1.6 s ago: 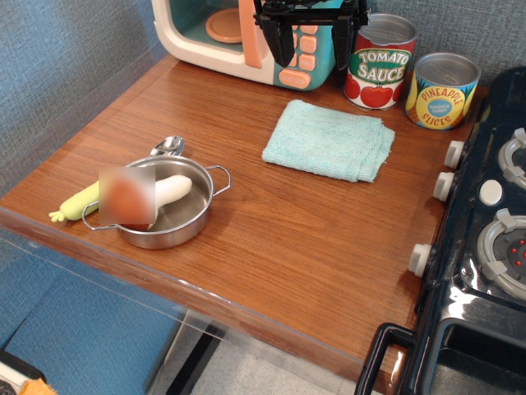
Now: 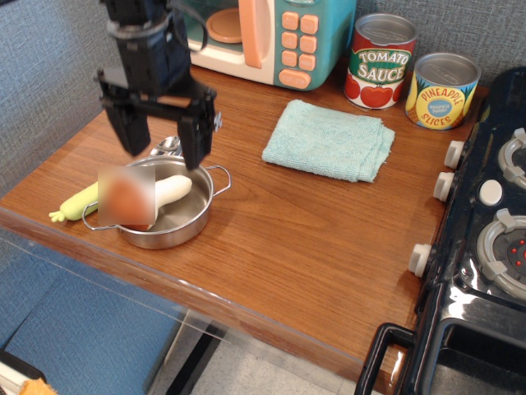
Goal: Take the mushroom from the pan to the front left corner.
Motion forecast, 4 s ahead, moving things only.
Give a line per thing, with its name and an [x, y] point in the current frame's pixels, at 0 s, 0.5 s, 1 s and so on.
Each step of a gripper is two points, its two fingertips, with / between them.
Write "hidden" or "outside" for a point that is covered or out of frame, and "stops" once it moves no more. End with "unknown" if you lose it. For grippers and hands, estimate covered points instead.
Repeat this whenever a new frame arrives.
plush mushroom: [143, 198] [146, 201] [150, 203] [150, 188] [118, 141] [59, 121] [36, 150] [42, 187] [42, 187]
black robot gripper: [136, 155]/[193, 169] [122, 180]/[180, 193] [108, 205]/[166, 216] [112, 189]/[159, 198] [82, 144]/[115, 149] [24, 125]/[58, 130] [1, 131]/[41, 138] [0, 129]/[51, 135] [0, 125]/[55, 131]

